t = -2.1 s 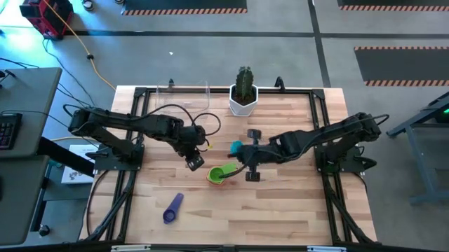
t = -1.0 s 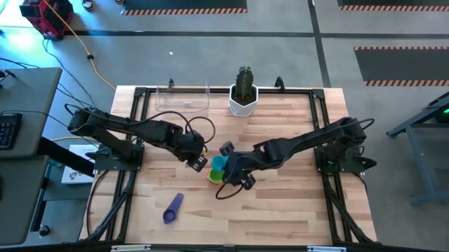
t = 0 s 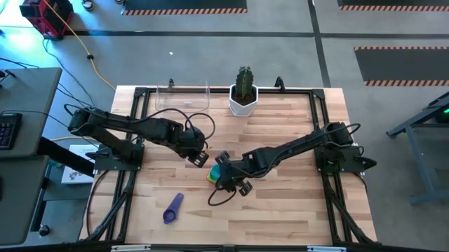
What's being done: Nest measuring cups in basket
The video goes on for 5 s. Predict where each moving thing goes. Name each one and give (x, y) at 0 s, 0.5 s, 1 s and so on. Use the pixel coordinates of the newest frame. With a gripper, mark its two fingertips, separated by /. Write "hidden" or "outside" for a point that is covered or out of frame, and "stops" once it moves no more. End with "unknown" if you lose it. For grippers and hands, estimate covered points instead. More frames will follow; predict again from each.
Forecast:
robot's left gripper: (196, 155)/(199, 157) (196, 155)/(199, 157) (196, 155)/(198, 157) (203, 147)/(204, 150) (211, 148)/(213, 151) (215, 157)/(217, 159) (218, 160)/(219, 162) (219, 160)/(219, 163) (218, 161)/(219, 164) (210, 157)/(211, 160) (185, 161)/(187, 164)
robot's right gripper: (223, 178)/(222, 177) (223, 178)/(221, 176) (225, 176)/(224, 174) (234, 184)/(234, 182) (234, 183)/(234, 181) (235, 177)/(235, 176) (234, 175)/(234, 174) (232, 176)/(233, 175) stops

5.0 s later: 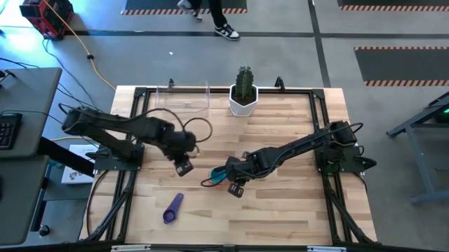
purple measuring cup: (173, 209) (173, 209) (173, 209) (173, 209) (173, 209) (173, 209) (176, 207) (188, 197) (207, 179) (222, 166) (223, 166)
robot's left gripper: (185, 161)/(187, 164) (169, 175)/(172, 178) (158, 193)/(161, 195) (161, 208)/(164, 211) (162, 214)/(165, 216) (162, 213)/(165, 215) (164, 214)/(164, 214) (178, 203)/(178, 203) (199, 181)/(199, 181) (213, 165)/(213, 165) (214, 166)/(214, 166)
robot's right gripper: (233, 179)/(234, 177) (232, 179)/(232, 177) (232, 180)/(232, 178) (232, 180)/(232, 178) (232, 180)/(232, 178) (232, 180)/(232, 178) (232, 180)/(232, 178) (231, 171)/(232, 170) (231, 156)/(232, 154) (235, 146)/(237, 144) (244, 137)/(245, 136)

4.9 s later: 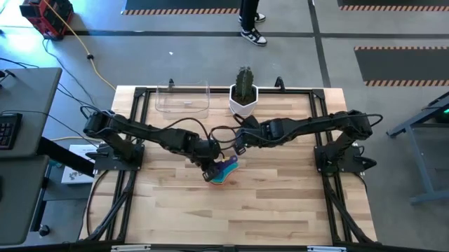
purple measuring cup: (223, 166) (224, 169) (224, 170) (224, 171) (224, 174) stops
robot's left gripper: (214, 166)/(214, 166) (215, 168)/(215, 168) (215, 169)/(215, 170) (216, 169)/(216, 169) (215, 169)/(216, 171) (215, 168)/(217, 172) (215, 166)/(217, 169) (200, 166)/(200, 170) stops
robot's right gripper: (244, 137)/(245, 136) (244, 135)/(245, 134) (243, 136)/(245, 135) (243, 137)/(245, 136) (243, 137)/(245, 136) (243, 146)/(244, 145) (234, 180)/(235, 179) (226, 195)/(227, 194) (223, 198)/(224, 197) (230, 194)/(231, 193) (231, 187)/(233, 186)

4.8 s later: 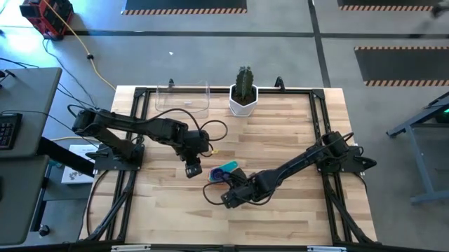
robot's left gripper: (198, 163)/(199, 167) (198, 163)/(199, 167) (198, 163)/(199, 167) (198, 163)/(198, 167) (197, 164)/(198, 167) (197, 163)/(198, 167) (197, 167)/(197, 171) (192, 171)/(191, 175) (188, 172)/(187, 176) (183, 169)/(181, 173) (179, 165)/(177, 170)
robot's right gripper: (231, 190)/(232, 189) (233, 183)/(234, 182) (231, 174)/(233, 173) (232, 173)/(233, 172) (235, 171)/(236, 170) (235, 167)/(236, 166) (234, 166)/(236, 165) (231, 155)/(232, 154) (229, 151)/(231, 150) stops

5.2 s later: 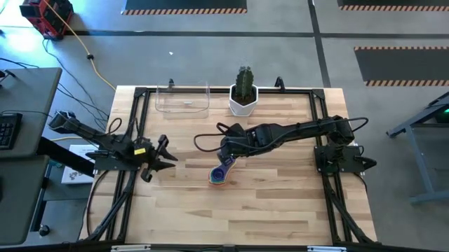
robot's left gripper: (178, 161)/(176, 166) (173, 146)/(172, 151) (167, 135)/(167, 140) (176, 144)/(175, 148) stops
robot's right gripper: (231, 148)/(232, 147) (231, 148)/(232, 147) (231, 148)/(232, 147) (231, 148)/(232, 147) (231, 150)/(232, 148) (224, 151)/(223, 148) (226, 154)/(222, 145) (228, 164)/(220, 150) (230, 170)/(223, 158) (231, 173)/(224, 161) (232, 173)/(225, 161)

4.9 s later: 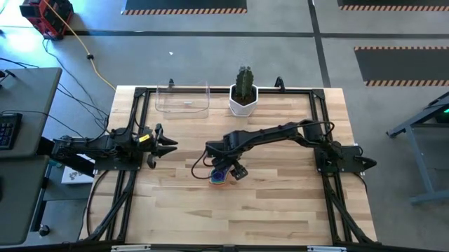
teal measuring cup: (221, 172) (220, 171) (218, 170) (211, 165) (208, 161) (205, 153) (200, 136) (192, 109) (184, 80) (184, 79) (185, 85)
purple measuring cup: (222, 171) (220, 170) (219, 169) (213, 163) (210, 159) (206, 152) (201, 135) (193, 108) (187, 79) (187, 78) (188, 85)
green measuring cup: (221, 173) (220, 172) (218, 171) (211, 165) (208, 161) (205, 154) (200, 137) (191, 110) (184, 80) (184, 80) (184, 86)
red-orange measuring cup: (220, 176) (219, 174) (217, 173) (211, 167) (208, 163) (204, 156) (199, 140) (189, 112) (181, 81) (181, 80) (182, 87)
robot's right gripper: (232, 173)/(225, 161) (231, 173)/(225, 163) (229, 171)/(226, 165) (224, 167)/(223, 162) (222, 163)/(221, 158) (216, 160)/(216, 155) (211, 149)/(212, 144) (199, 122)/(202, 118) (192, 94)/(195, 90) (189, 92)/(193, 88) (190, 99)/(193, 96)

